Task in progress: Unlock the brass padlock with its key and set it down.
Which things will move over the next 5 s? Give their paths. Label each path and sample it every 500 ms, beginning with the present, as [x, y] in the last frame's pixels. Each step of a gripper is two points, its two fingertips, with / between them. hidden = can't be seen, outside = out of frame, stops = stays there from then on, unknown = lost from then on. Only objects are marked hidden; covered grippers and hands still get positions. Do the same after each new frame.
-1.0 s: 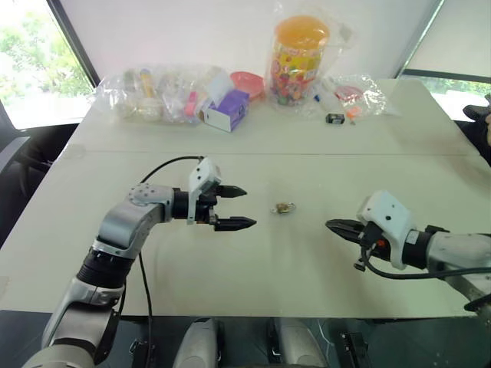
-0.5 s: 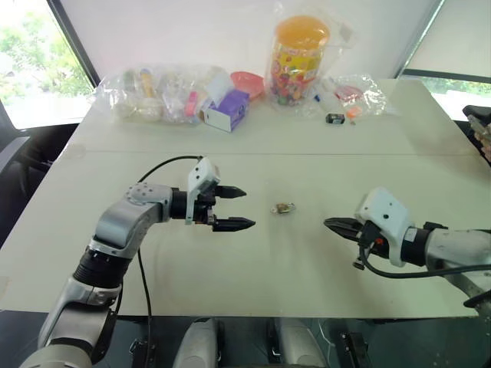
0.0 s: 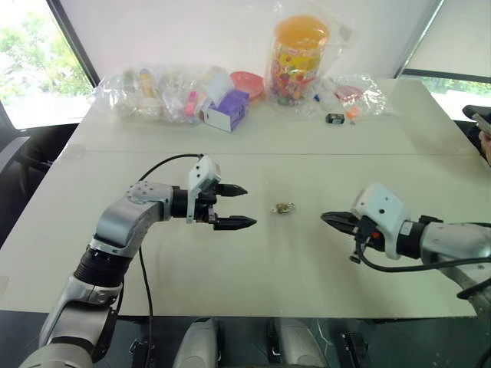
brass padlock: [285, 208] [285, 208] [285, 208] [284, 207] [280, 194] [276, 194] [275, 195] stops
small metal key: [274, 210] [274, 210] [274, 210] [273, 209] [268, 193] [263, 194] [262, 194] [262, 195] [262, 196] stops
left gripper: [248, 192]/[257, 222] [249, 192]/[259, 222] [249, 192]/[258, 223] [247, 194]/[256, 226] [252, 182]/[263, 209] [257, 191]/[264, 205] [259, 193]/[264, 203] [262, 194]/[265, 199] [264, 195]/[265, 196] [261, 193]/[267, 200] [263, 187]/[273, 200]
right gripper: [321, 215]/[321, 217] [306, 189]/[298, 215] [286, 190]/[281, 218] [280, 201]/[278, 212] [275, 186]/[272, 198] [271, 186]/[270, 200] [269, 187]/[269, 201] [269, 188]/[269, 202] stops

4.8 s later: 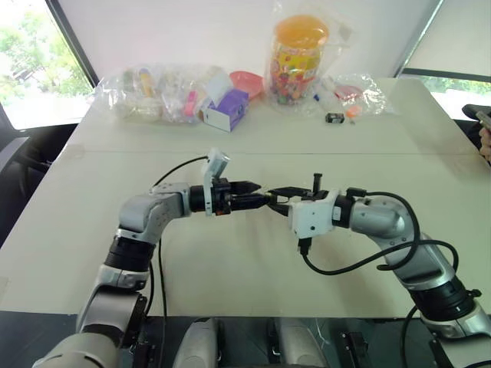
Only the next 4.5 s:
brass padlock: [275, 199] [275, 198] [275, 197] [270, 196] [267, 197] [270, 199] [271, 199] [282, 201] [295, 202] [293, 202]
small metal key: [261, 199] [261, 199] [261, 197] [257, 197] [254, 198] [256, 198] [258, 198] [270, 200] [284, 204] [282, 205]
left gripper: [262, 186]/[272, 199] [265, 188]/[276, 200] [267, 192]/[275, 200] [265, 194]/[272, 200] [264, 195]/[270, 200] [266, 195]/[273, 201] [267, 195]/[274, 201] [279, 197]/[286, 202] [289, 199]/[296, 206] [262, 196]/[275, 214]
right gripper: [268, 191]/[268, 205] [267, 191]/[268, 205] [268, 189]/[268, 204] [280, 181]/[275, 204] [287, 179]/[282, 196] [280, 190]/[280, 192] [293, 202]/[292, 204] [309, 206]/[308, 208] [319, 206]/[317, 208] [323, 212]/[321, 214]

